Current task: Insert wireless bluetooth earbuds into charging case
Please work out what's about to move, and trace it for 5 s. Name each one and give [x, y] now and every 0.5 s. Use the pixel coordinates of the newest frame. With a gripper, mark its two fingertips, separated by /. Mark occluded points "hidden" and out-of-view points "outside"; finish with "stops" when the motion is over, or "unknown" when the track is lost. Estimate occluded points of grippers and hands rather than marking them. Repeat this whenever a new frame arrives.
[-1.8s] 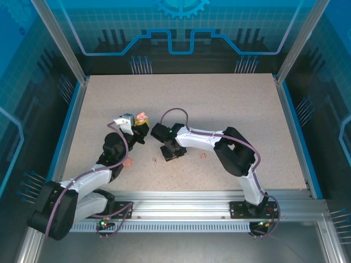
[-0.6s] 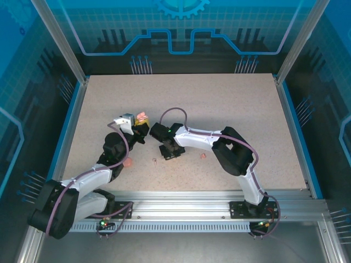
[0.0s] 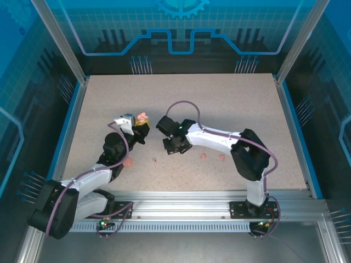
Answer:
round pink charging case: [142, 118] [146, 116] [151, 97] [157, 94] [158, 94] [158, 94] [158, 95] stops
pale pink earbud: hidden hidden hidden [170, 82] [164, 92] [162, 94] [160, 96] [162, 96] stops
robot's left gripper: [143, 118]/[146, 119] [148, 115]/[151, 117] [152, 97]/[155, 99] [158, 94]/[161, 96] [159, 93]/[162, 96] [159, 93]/[163, 96] [159, 93]/[163, 96] [160, 94]/[163, 97] stops
robot's right gripper: [172, 147]/[174, 146] [185, 114]/[187, 114] [181, 83]/[183, 83] [170, 71]/[171, 72] [163, 83]/[164, 83] [162, 83]/[163, 83] [161, 86]/[162, 86] [163, 86]/[164, 87] [165, 87]/[166, 87] [166, 90]/[167, 90] [166, 90]/[168, 91]

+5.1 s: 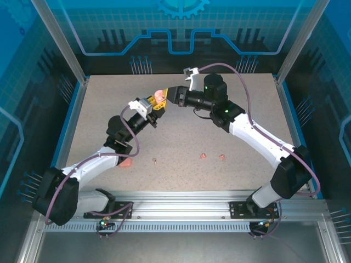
round pink charging case: [160, 96] [158, 96] [147, 94] [131, 90] [126, 89] stops
pale pink earbud: [162, 98] [161, 97] [150, 94] [134, 90] [129, 88] stops
robot's left gripper: [161, 96]/[164, 99] [159, 96]/[163, 99] [147, 93]/[151, 95] [129, 88]/[133, 90] stops
robot's right gripper: [165, 89]/[168, 89] [169, 89]/[178, 91] [176, 122]/[188, 124] [155, 151]/[167, 149] [152, 160]/[161, 157] [151, 159]/[158, 156] stops

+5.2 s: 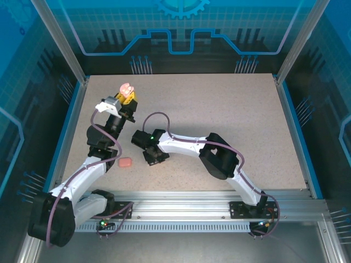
round pink charging case: [127, 90] [127, 91] [136, 94] [146, 98] [155, 100] [162, 103] [165, 104] stops
pale pink earbud: [130, 90] [131, 91] [140, 95] [149, 98] [158, 101] [163, 103] hidden hidden hidden hidden [169, 106]
pale pink earbud: [155, 161] hidden hidden hidden hidden hidden [163, 100] [164, 102] stops
robot's left gripper: [127, 89]/[131, 91] [127, 90]/[131, 92] [130, 92]/[135, 93] [146, 97]/[150, 99] [154, 100]/[158, 102] [164, 102]/[168, 105] [166, 102]/[169, 105] stops
robot's right gripper: [154, 159]/[157, 158] [155, 159]/[157, 158] [161, 152]/[163, 151] [173, 131]/[175, 131] [185, 96]/[188, 95] [165, 94]/[167, 92] [164, 97]/[166, 95] [165, 97]/[168, 95] [166, 99]/[168, 97] [165, 102]/[169, 99] [162, 96]/[173, 88]

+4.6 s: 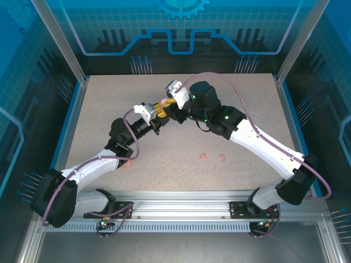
round pink charging case: [166, 105] [166, 104] [166, 104] [169, 107] [177, 109] [185, 110] hidden [189, 120] [188, 120] [188, 120] hidden
robot's left gripper: [167, 104]/[170, 107] [167, 103]/[170, 106] [167, 103]/[170, 107] [170, 107]/[173, 111] [173, 102]/[176, 105] [186, 110]/[189, 111] [191, 114]/[193, 114] [184, 120]/[191, 118] [174, 118]/[189, 115] [152, 103]/[170, 101] [126, 114]/[143, 107]
robot's right gripper: [165, 103]/[169, 99] [165, 91]/[177, 84] [167, 71]/[179, 68] [171, 95]/[182, 92] [192, 101]/[205, 100] [204, 126]/[217, 127] [205, 126]/[217, 127] [204, 124]/[217, 126] [203, 121]/[216, 123] [199, 122]/[215, 123] [173, 130]/[188, 129]

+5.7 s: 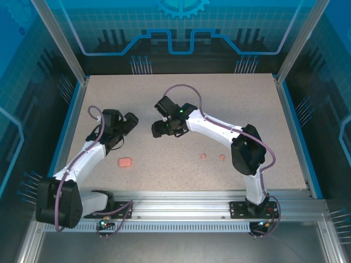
rectangular coral charging case: [125, 162] [125, 162] [125, 162] [134, 165] [136, 166] [137, 166] hidden hidden hidden hidden [161, 161]
robot's left gripper: [119, 131]/[132, 118] [119, 144]/[131, 131] [114, 153]/[126, 138] [127, 156]/[140, 143] [126, 146]/[138, 131] [111, 130]/[122, 115] [106, 128]/[116, 112] [105, 128]/[115, 112] [106, 127]/[116, 112] [108, 128]/[118, 113] [110, 127]/[119, 112]
robot's right gripper: [157, 130]/[171, 129] [161, 133]/[176, 132] [165, 131]/[180, 130] [166, 130]/[181, 129] [163, 140]/[178, 138] [139, 162]/[150, 153] [132, 169]/[142, 159] [136, 167]/[141, 160] [152, 169]/[155, 163] [162, 164]/[167, 155] [154, 149]/[169, 146]

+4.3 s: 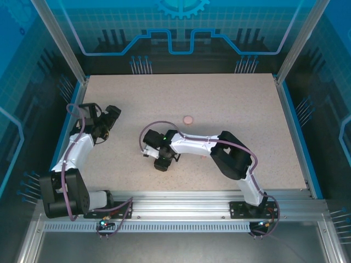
rectangular coral charging case: hidden hidden [161, 161] [161, 161] [161, 161] [164, 157] [169, 151] [177, 129] [172, 121] [165, 123] [163, 124]
robot's left gripper: [107, 127]/[117, 112] [109, 128]/[118, 113] [112, 124]/[120, 109] [115, 120]/[123, 104] [115, 119]/[123, 104] [115, 119]/[124, 104] [121, 120]/[129, 106] [143, 132]/[154, 124] [155, 134]/[168, 130] [154, 128]/[163, 125] [156, 124]/[161, 122]
robot's right gripper: [161, 165]/[164, 157] [160, 158]/[170, 149] [154, 150]/[171, 152] [153, 153]/[169, 158] [152, 156]/[167, 160] [156, 158]/[166, 161] [163, 151]/[173, 155] [177, 122]/[185, 128] [168, 113]/[176, 120] [159, 119]/[167, 126] [157, 119]/[165, 126]

